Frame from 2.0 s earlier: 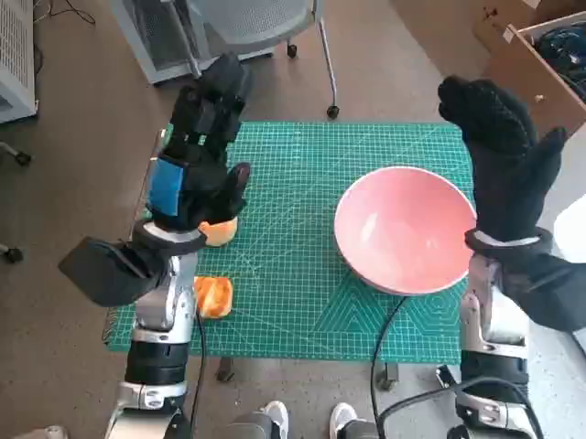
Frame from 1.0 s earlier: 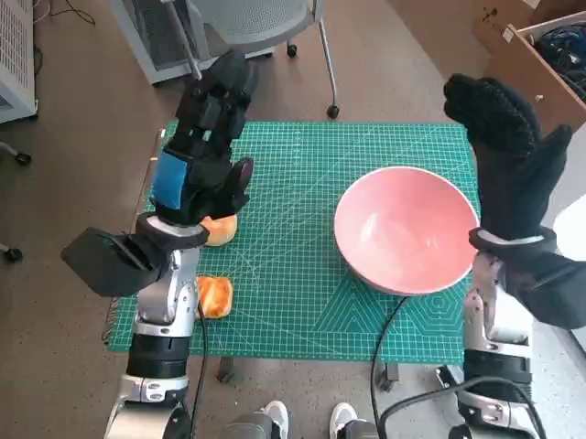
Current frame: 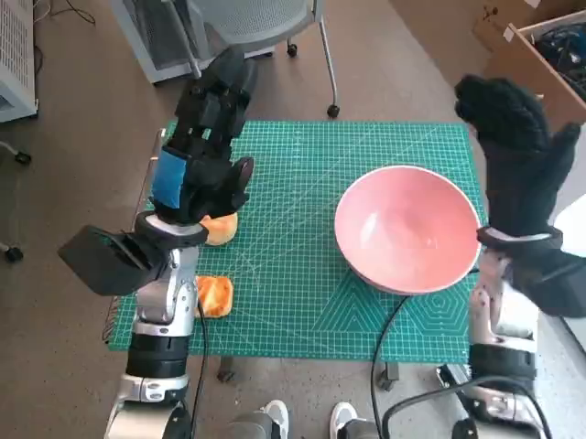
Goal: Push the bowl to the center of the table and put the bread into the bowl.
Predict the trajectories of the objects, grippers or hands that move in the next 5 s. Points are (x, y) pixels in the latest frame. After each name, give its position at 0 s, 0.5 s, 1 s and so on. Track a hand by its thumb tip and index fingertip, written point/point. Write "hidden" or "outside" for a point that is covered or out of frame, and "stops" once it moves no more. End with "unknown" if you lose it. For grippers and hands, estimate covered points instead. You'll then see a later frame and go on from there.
pink bowl: (407, 230) (407, 230) (407, 230) (389, 225) (371, 220) (347, 220) (323, 225) (318, 226) stops
hand on the left: (249, 160)/(234, 48) (244, 158)/(229, 47) (243, 162)/(226, 55) (233, 166)/(214, 58) (224, 169)/(202, 62) (217, 179)/(190, 72) (215, 183)/(182, 79) (213, 185)/(176, 83) (213, 186)/(177, 84) (210, 190)/(179, 82) (193, 214)/(176, 101)
hand on the right: (575, 126)/(467, 80) (584, 133)/(529, 91) (584, 161)/(535, 134) (541, 161)/(493, 143) (497, 162)/(451, 153) (463, 153)/(419, 148) (431, 143)/(388, 141) (453, 132)/(406, 125) (515, 117)/(450, 93) (552, 117)/(451, 71) (548, 124)/(443, 75)

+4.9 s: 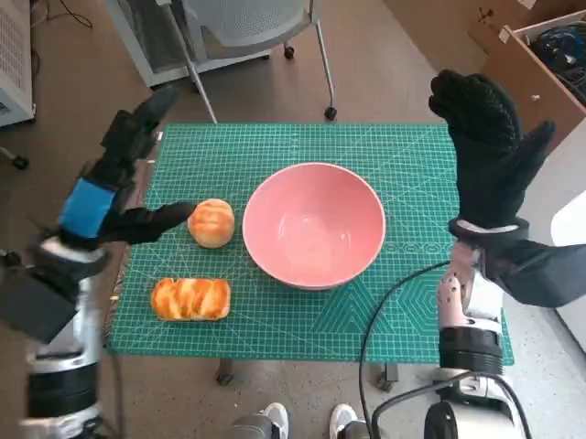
long ridged bread: (191, 298) (191, 298) (191, 298) (191, 298) (191, 298) (191, 298) (197, 285) (210, 253) (252, 212) (305, 196) (323, 224)
hand on the left: (194, 207)/(172, 91) (191, 243)/(189, 142) (188, 280)/(206, 194) (186, 310)/(221, 238) (187, 312)/(225, 252) (187, 314)/(229, 265) (194, 304)/(236, 260) (209, 276)/(248, 225) (248, 242)/(291, 188) (299, 225)/(343, 179) (309, 232)/(360, 174)
hand on the right: (549, 124)/(444, 75) (541, 122)/(438, 76) (532, 120)/(432, 78) (525, 118)/(427, 78) (528, 116)/(429, 76) (531, 114)/(430, 74) (533, 113)/(431, 74) (534, 115)/(432, 76) (531, 120)/(429, 83) (555, 128)/(448, 85) (569, 136)/(462, 88)

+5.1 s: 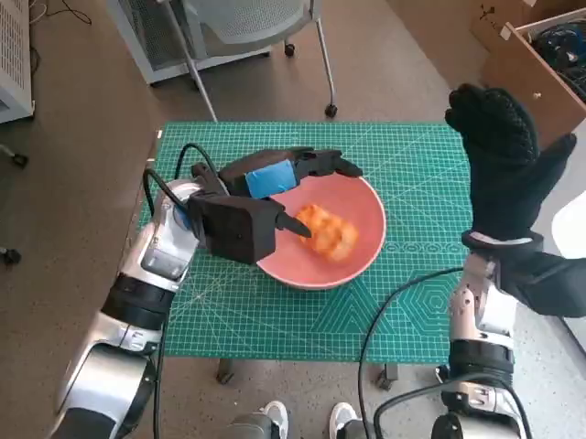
long ridged bread: (325, 231) (316, 241) (314, 238) (322, 241) stops
round bread bun: hidden hidden (214, 222) (214, 222) (214, 222) (214, 222) hidden hidden (217, 219) (220, 167) (251, 165)
hand on the left: (309, 234)/(362, 173) (303, 230)/(355, 147) (271, 216)/(318, 120) (218, 203)/(244, 102) (214, 221)/(237, 133) (219, 233)/(241, 157) (223, 243)/(245, 178) (228, 246)/(247, 190) (229, 241)/(245, 200) (229, 191)/(252, 155) (260, 192)/(287, 153)
hand on the right: (571, 137)/(464, 89) (570, 139)/(465, 90) (569, 136)/(462, 89) (561, 138)/(458, 91) (558, 138)/(453, 91) (557, 136)/(452, 91) (561, 136)/(453, 91) (564, 137)/(454, 91) stops

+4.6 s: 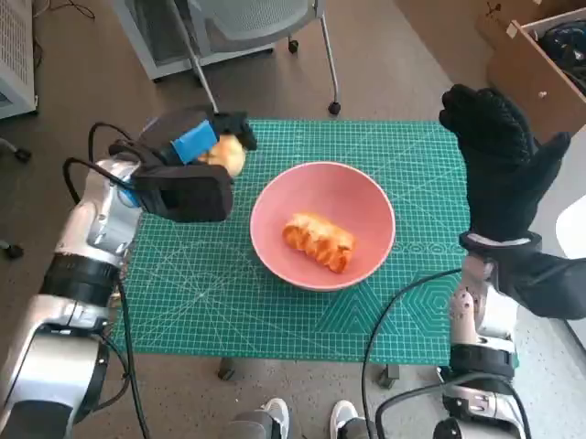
round bread bun: (221, 156) (259, 167) (297, 178) (325, 190) (338, 207) (350, 223) (358, 233) stops
hand on the left: (229, 181)/(254, 146) (268, 194)/(296, 154) (308, 208)/(338, 162) (327, 210)/(354, 152) (316, 195)/(330, 113) (305, 181)/(305, 74) (274, 155)/(256, 33) (263, 145)/(236, 18) (261, 145)/(234, 16) (257, 145)/(232, 16) (250, 142)/(220, 7)
hand on the right: (565, 136)/(456, 90) (565, 139)/(456, 92) (565, 143)/(457, 95) (565, 142)/(456, 93) (566, 136)/(455, 87) (567, 130)/(453, 80) (569, 122)/(453, 74) (574, 108)/(453, 62) (569, 101)/(449, 59) (560, 94)/(442, 54) (559, 84)/(438, 47)

